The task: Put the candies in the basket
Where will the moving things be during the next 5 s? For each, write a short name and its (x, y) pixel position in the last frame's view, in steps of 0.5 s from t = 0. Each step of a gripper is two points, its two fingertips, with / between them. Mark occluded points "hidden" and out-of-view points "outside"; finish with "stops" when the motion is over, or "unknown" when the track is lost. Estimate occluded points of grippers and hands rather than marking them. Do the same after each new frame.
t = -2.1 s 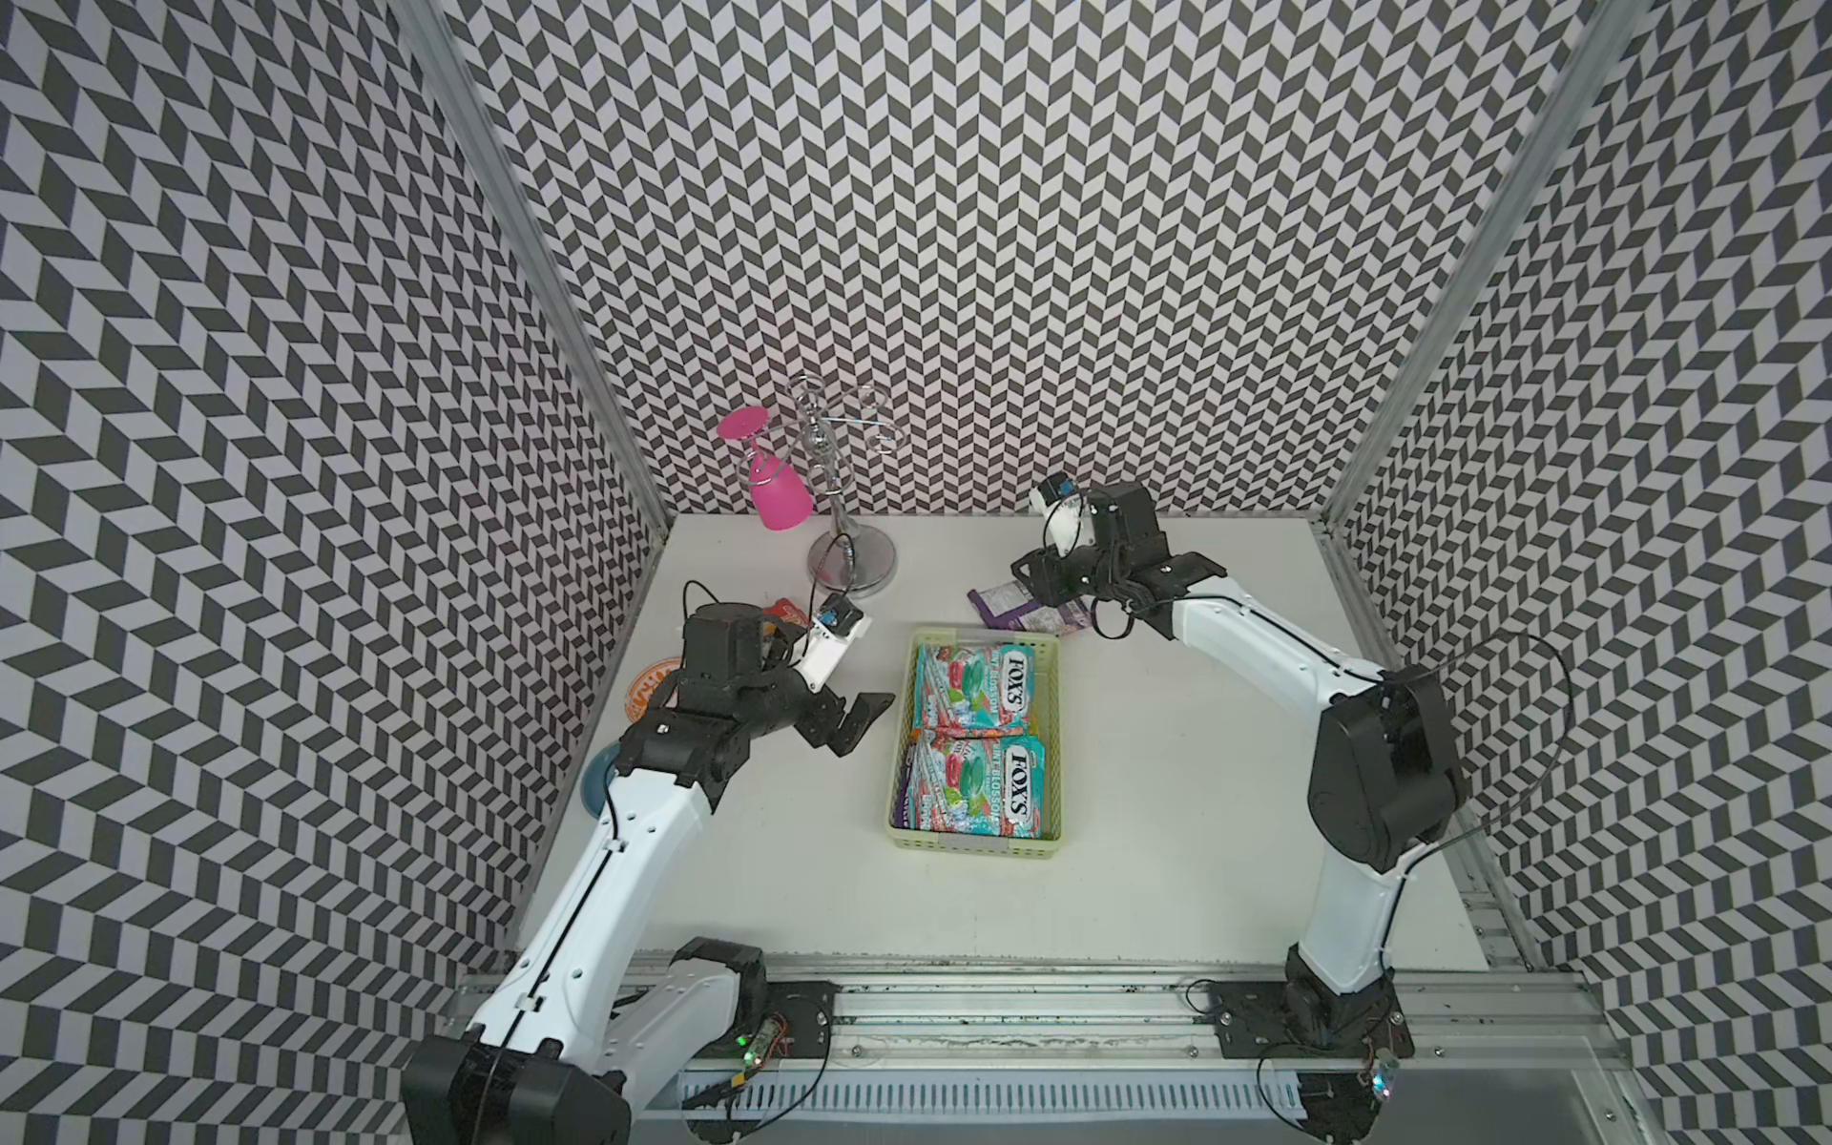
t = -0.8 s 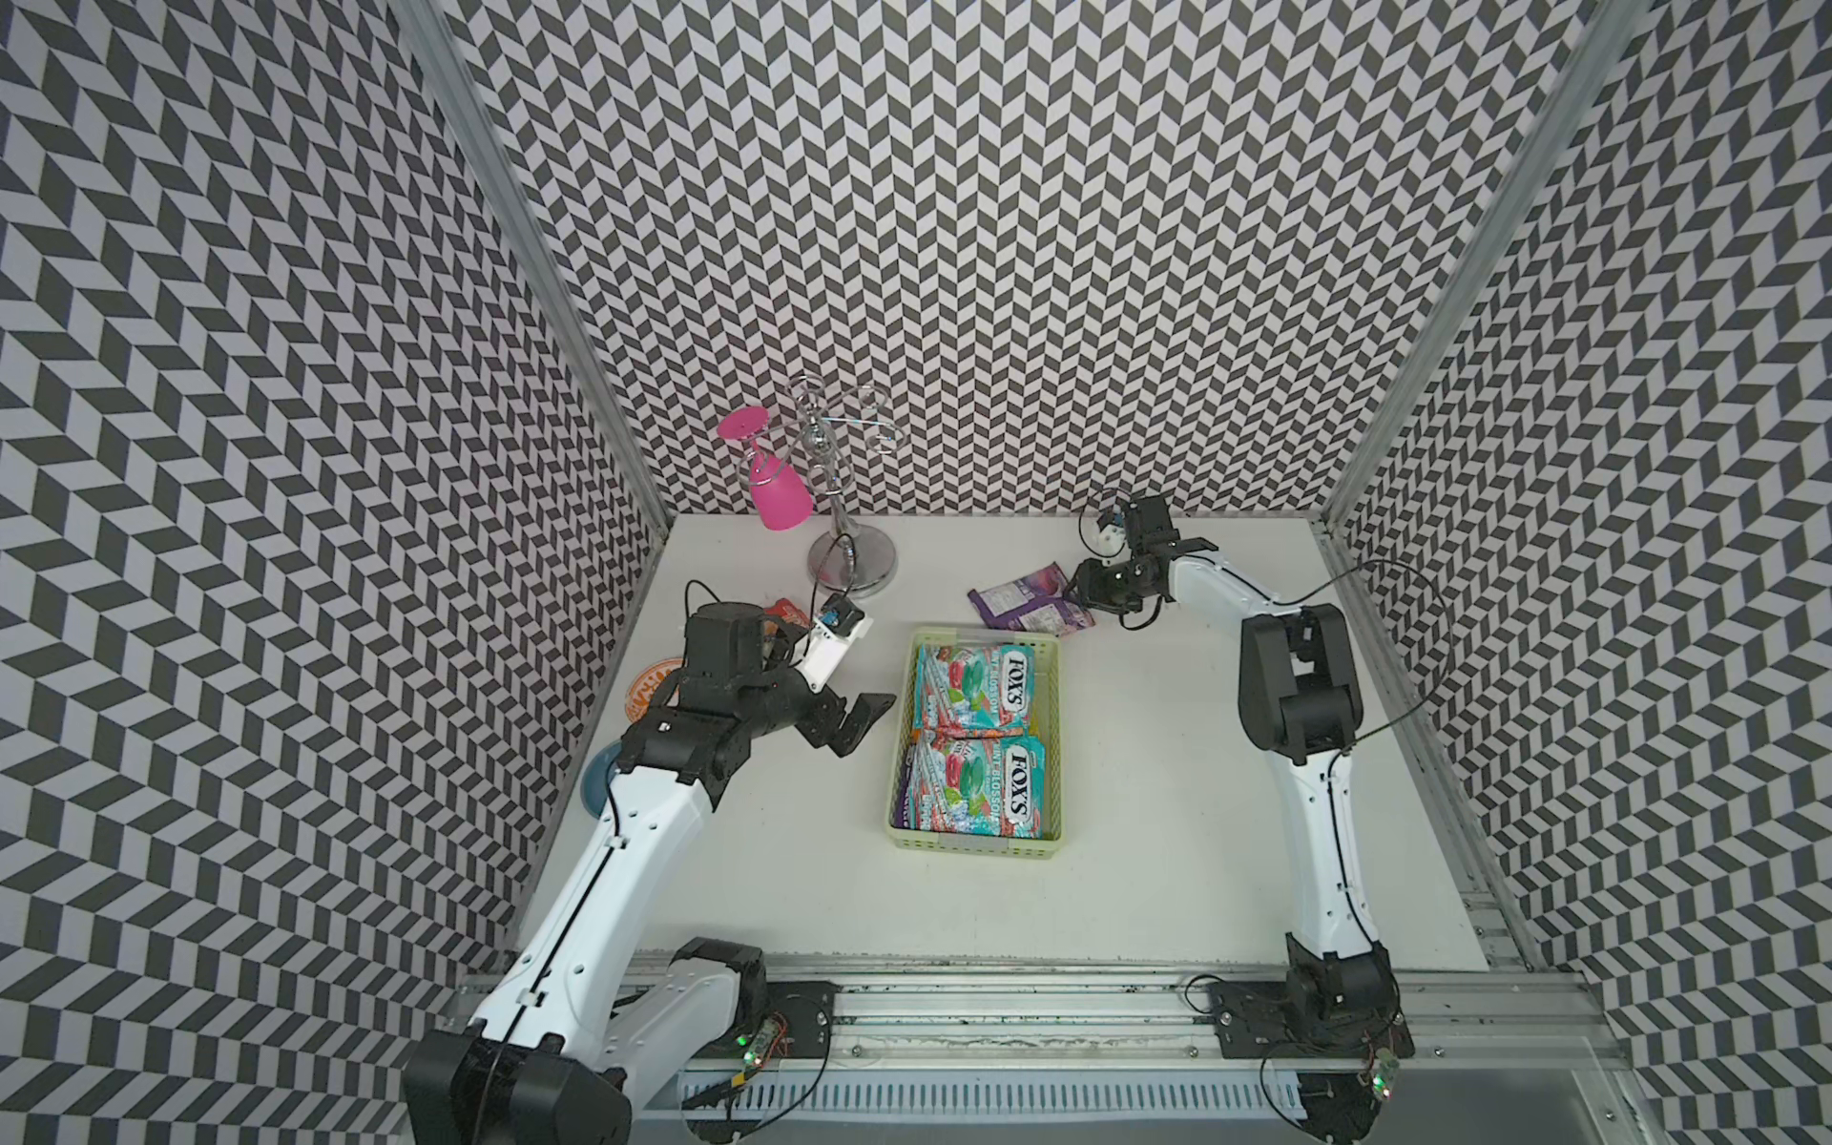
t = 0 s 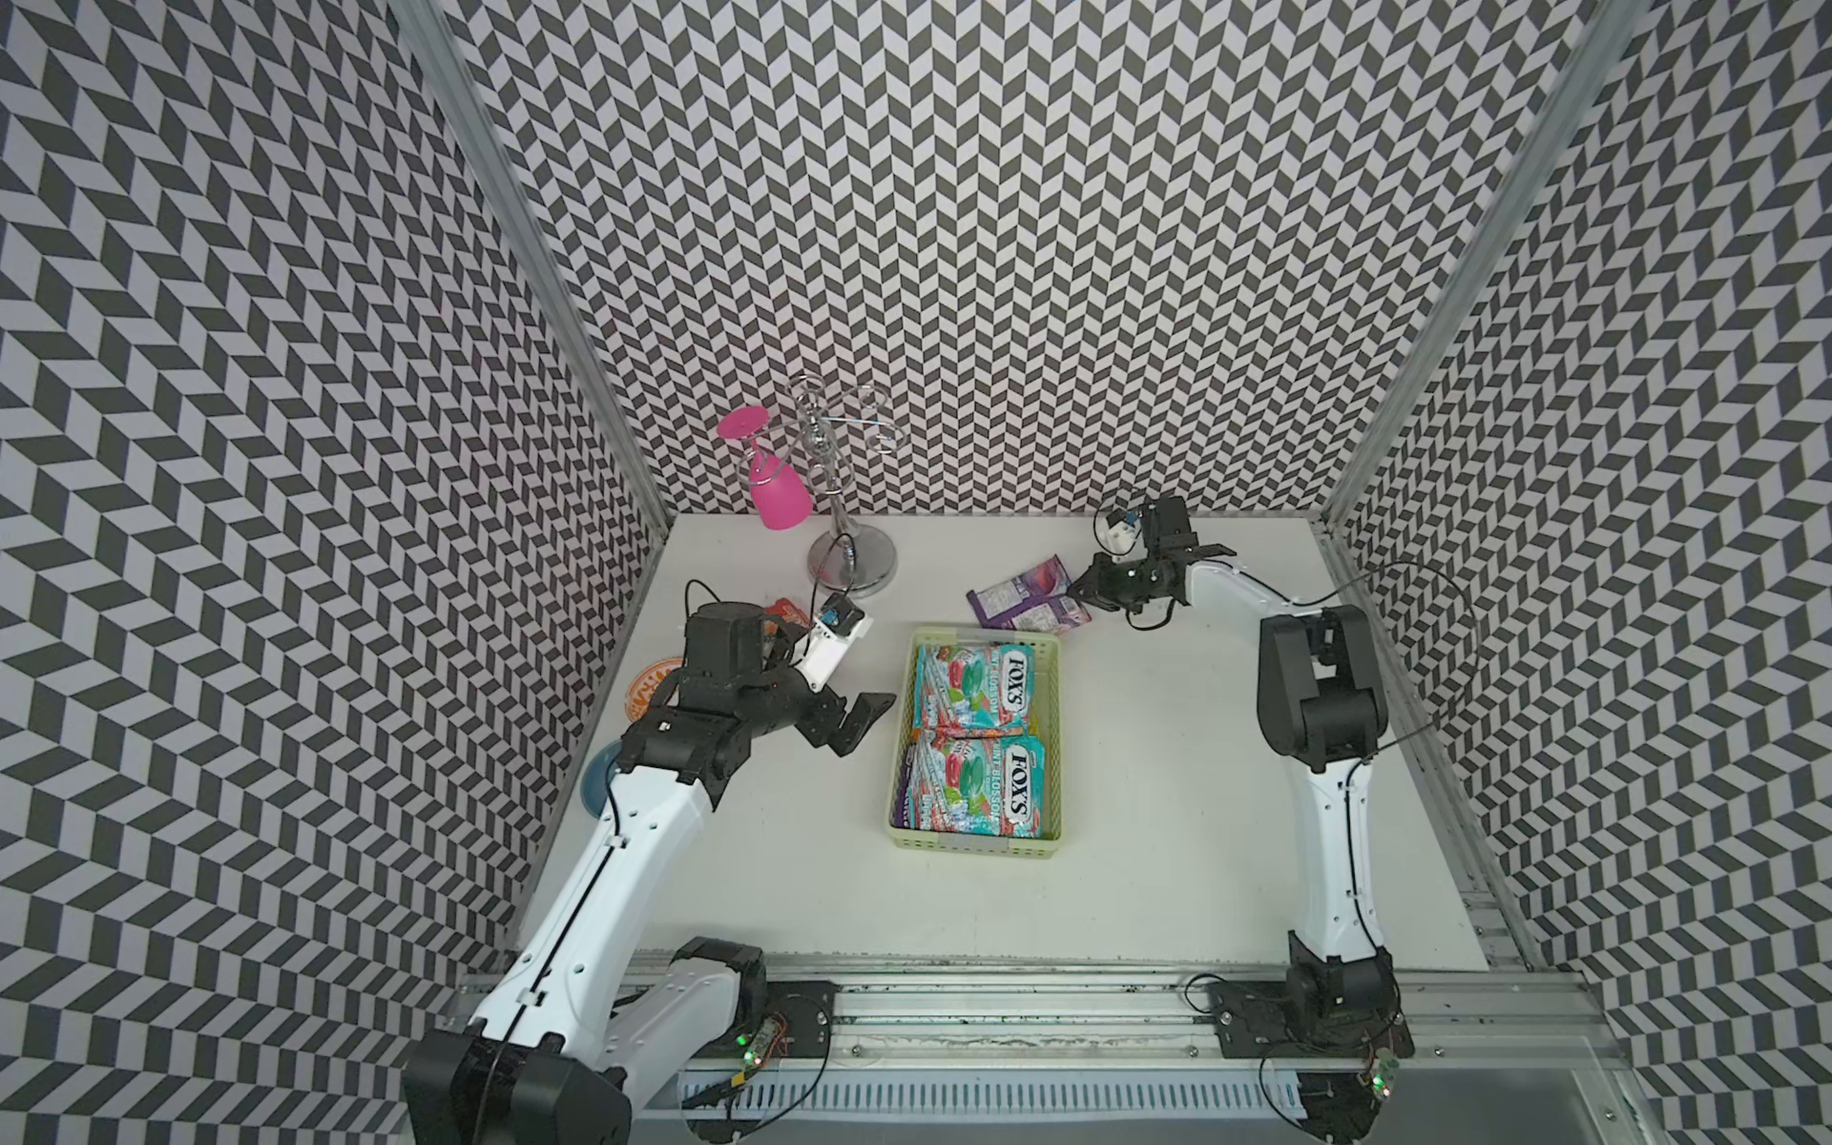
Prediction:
purple candy bag: (1028, 598) (1065, 578) (1102, 558) (1070, 585) (1030, 614) (959, 647) (950, 660) (957, 672) (969, 679) stops
robot's right gripper: (1068, 590)/(1069, 590) (1089, 530)/(1090, 531) (1114, 531)/(1115, 532) (1112, 563)/(1112, 564) (1050, 592)/(1051, 593) (977, 623)/(977, 624) (962, 631)/(963, 632) (973, 647)/(973, 648) (1022, 653)/(1023, 664) (1059, 607)/(1067, 618) (971, 607)/(996, 603)

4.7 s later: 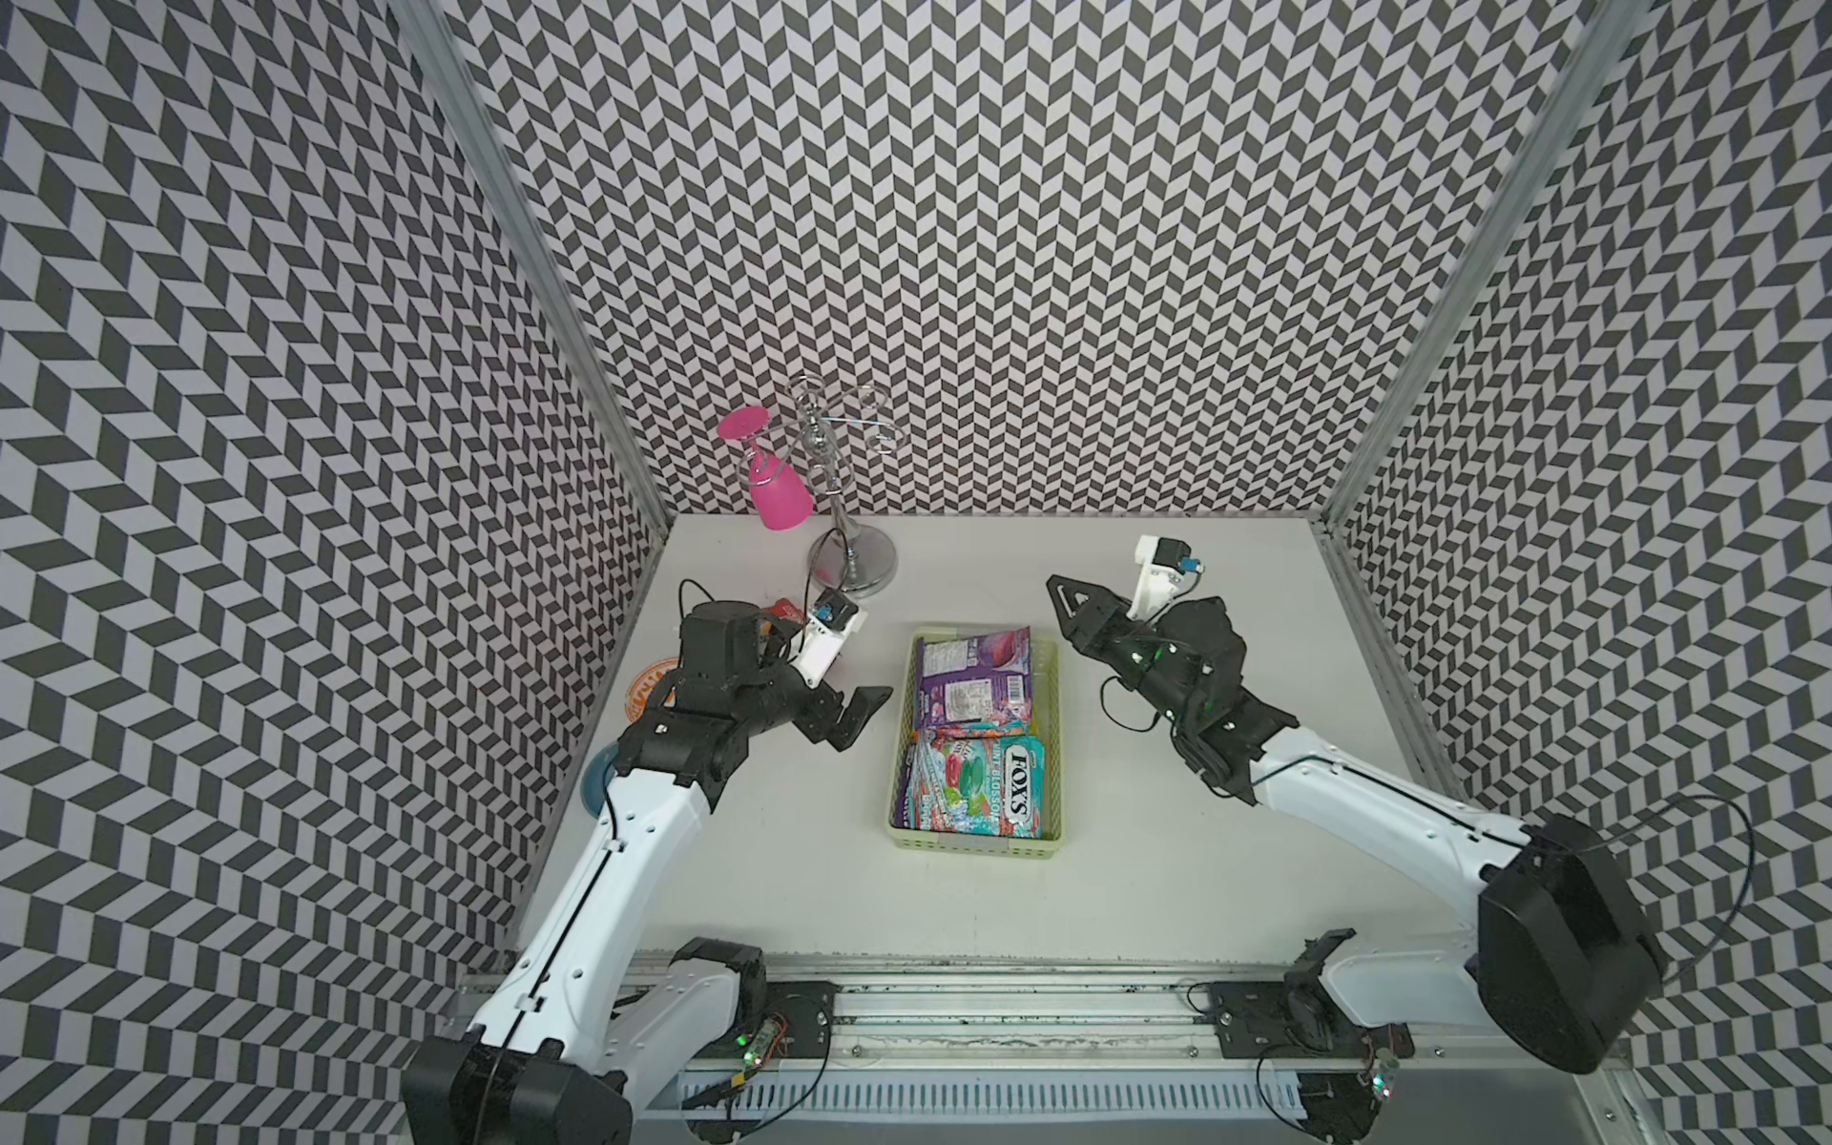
red candy bag: (764, 658) (764, 658) (764, 658) (764, 658) (764, 658) (764, 658) (764, 658) (764, 658) (764, 658) (776, 645) (824, 630)
robot's left gripper: (833, 640)/(889, 691) (831, 640)/(887, 690) (828, 639)/(884, 689) (802, 635)/(866, 673) (782, 624)/(847, 656) (771, 625)/(822, 668) (774, 644)/(814, 687) (767, 655)/(795, 688) (780, 662)/(781, 663) (777, 641)/(778, 642) (811, 598)/(811, 599)
robot's right gripper: (1046, 582)/(1060, 588) (947, 636)/(973, 627) (941, 673)/(968, 659) (956, 670)/(984, 656) (1039, 617)/(1081, 601) (1108, 651)/(1180, 629) (1121, 653)/(1198, 632) stops

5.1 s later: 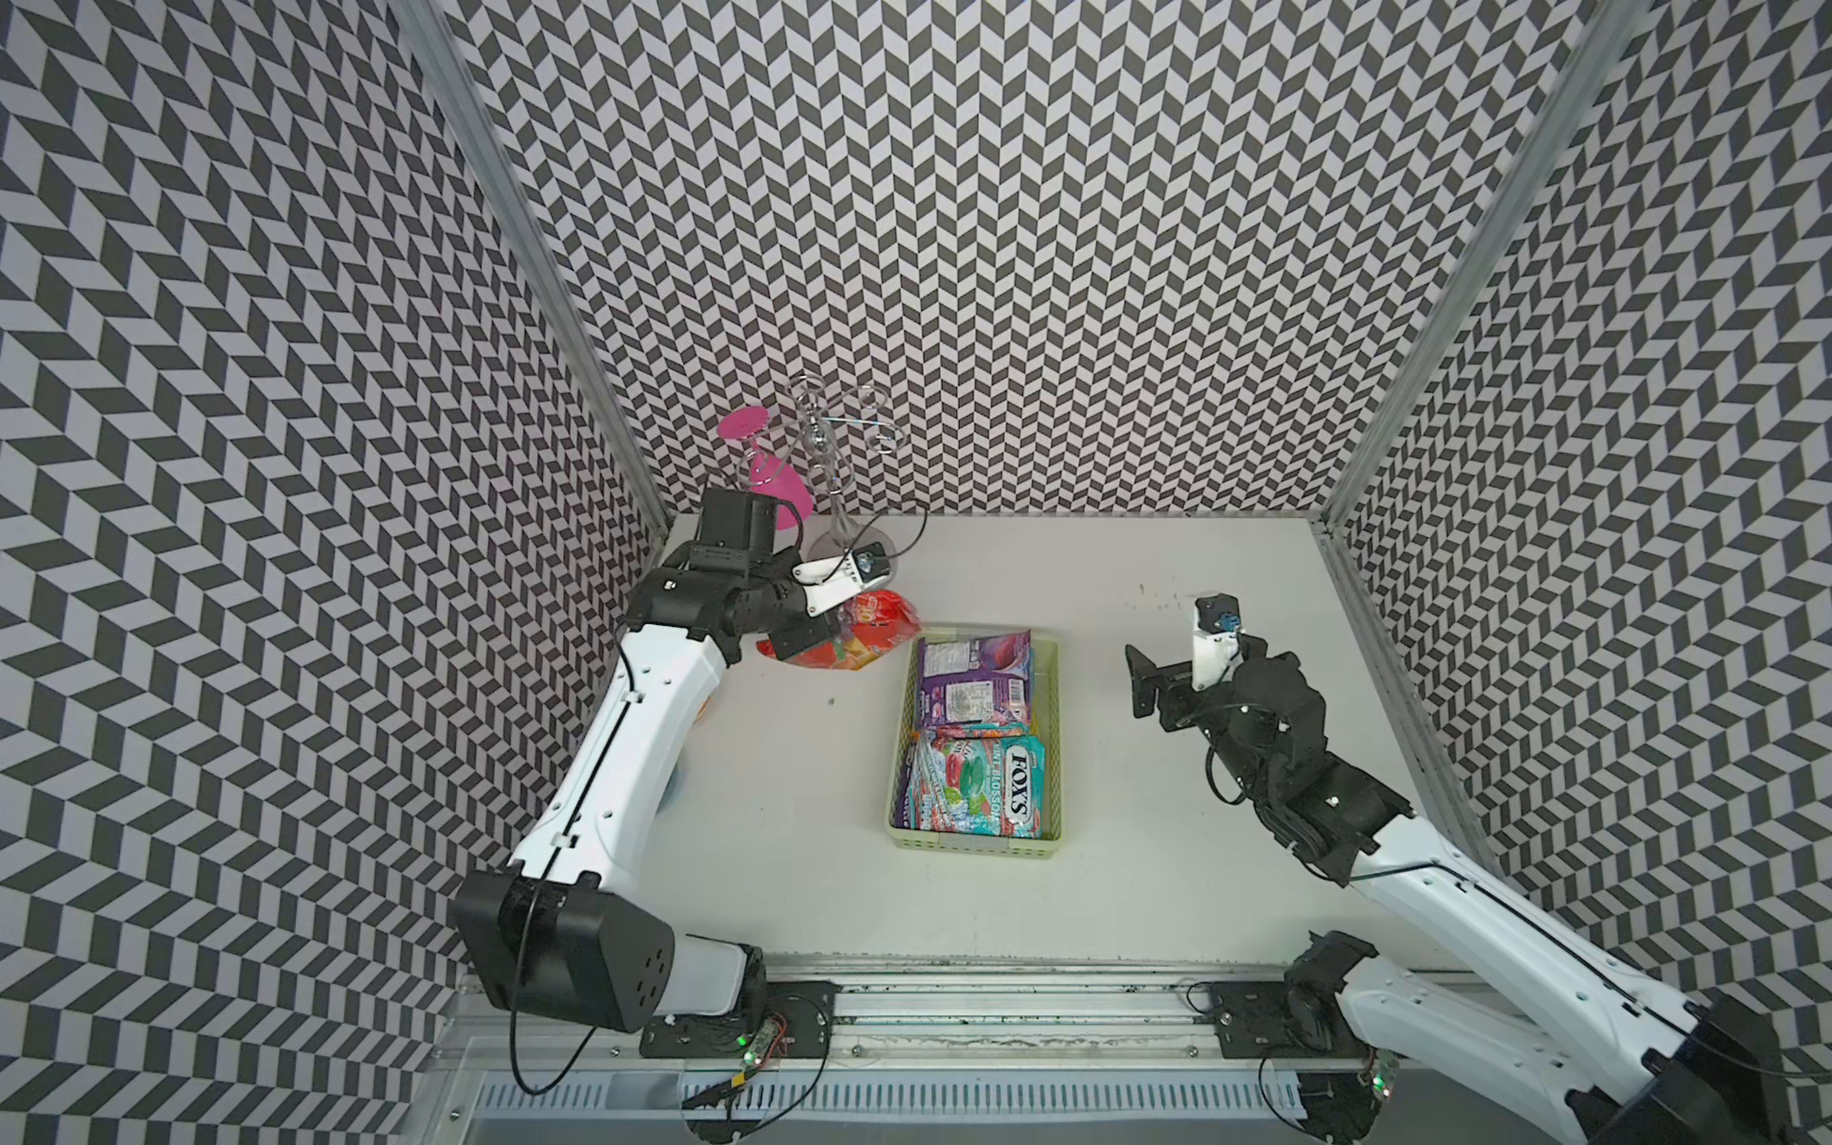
red candy bag: (839, 627) (953, 701) (956, 743) (959, 775) (962, 794) (969, 788) stops
robot's left gripper: (836, 601)/(836, 603) (935, 670)/(935, 672) (955, 714)/(955, 716) (957, 754)/(957, 777) (960, 804)/(955, 837) (974, 787)/(970, 812) (983, 793)/(977, 825) (960, 760)/(955, 808) (939, 732)/(942, 780) (954, 769)/(953, 809) (943, 718)/(950, 764)

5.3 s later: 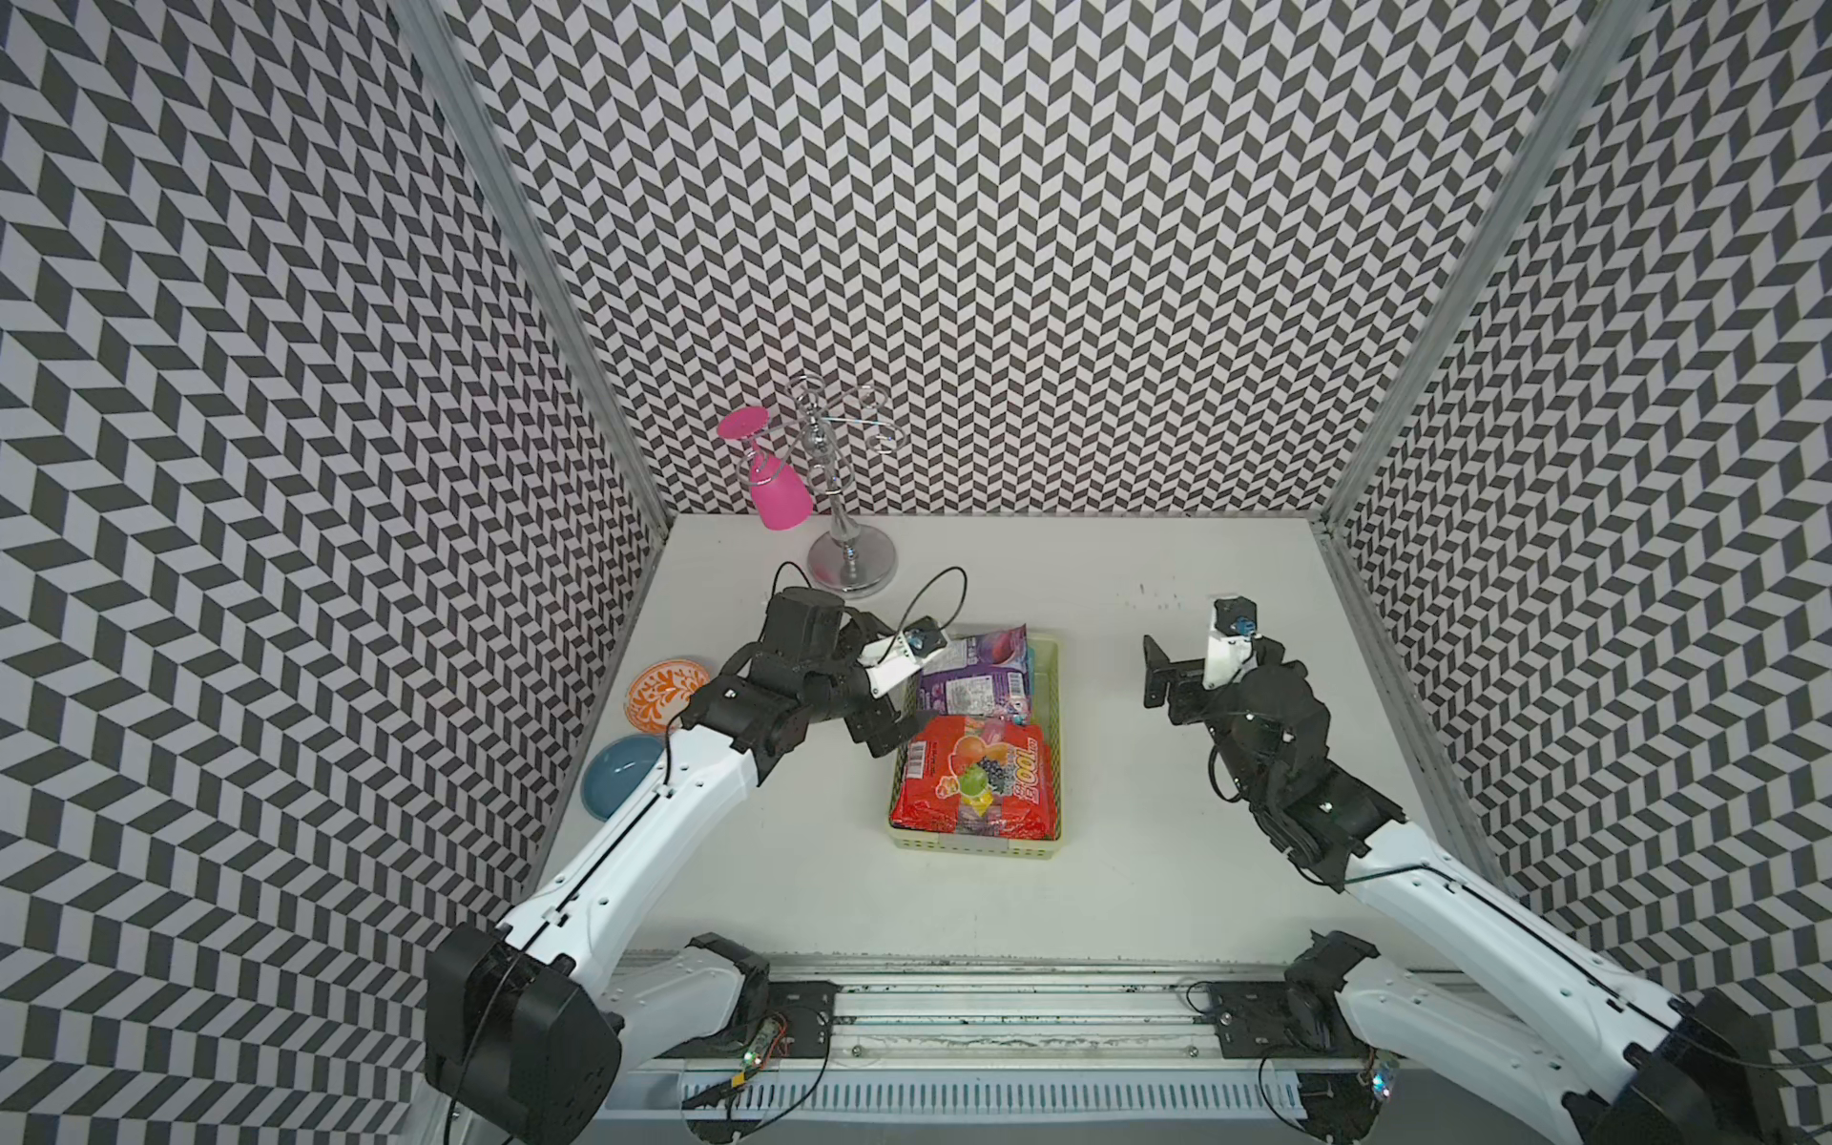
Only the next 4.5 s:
robot's left gripper: (898, 639)/(933, 711) (783, 590)/(849, 618) (756, 647)/(824, 657) (751, 663)/(820, 671) (743, 647)/(813, 649) stops
robot's right gripper: (1148, 639)/(1229, 628) (1191, 634)/(1276, 634) (1225, 651)/(1306, 665) (1228, 650)/(1309, 664) (1230, 654)/(1309, 671) (1228, 650)/(1306, 665) (1228, 652)/(1303, 664) (1223, 654)/(1298, 665) (1216, 676)/(1292, 677) (1225, 646)/(1299, 658)

